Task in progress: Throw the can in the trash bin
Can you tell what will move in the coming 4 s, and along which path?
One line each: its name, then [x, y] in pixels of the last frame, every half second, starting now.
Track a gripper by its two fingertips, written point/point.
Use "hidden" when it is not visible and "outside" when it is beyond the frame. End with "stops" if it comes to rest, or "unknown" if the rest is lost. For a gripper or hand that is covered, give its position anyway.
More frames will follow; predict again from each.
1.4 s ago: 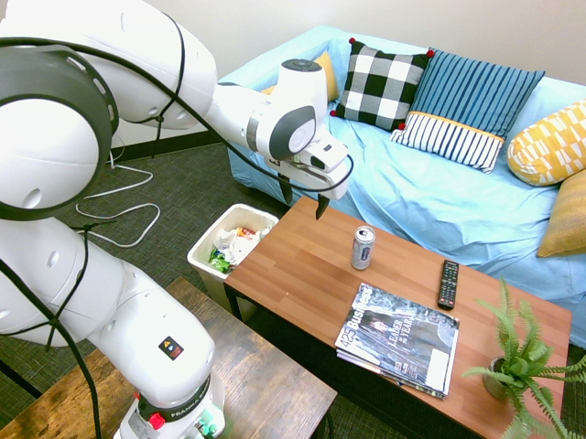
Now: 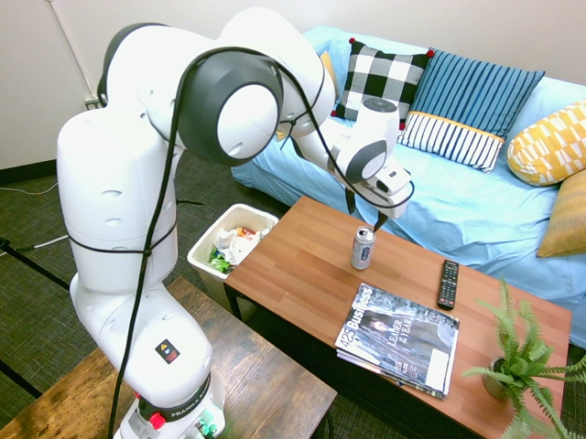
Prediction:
silver beverage can: [363, 248] [363, 248] [363, 248] [362, 247] [358, 234] [335, 194] [303, 173] [274, 181] [244, 188]
gripper: [377, 228]/[355, 212] [374, 238]/[354, 222] [373, 246]/[354, 230] [372, 246]/[354, 229] [369, 242]/[357, 231] [349, 184]/[336, 175] [293, 152]/[280, 147] [252, 162]/[239, 159] [235, 178]/[222, 176]

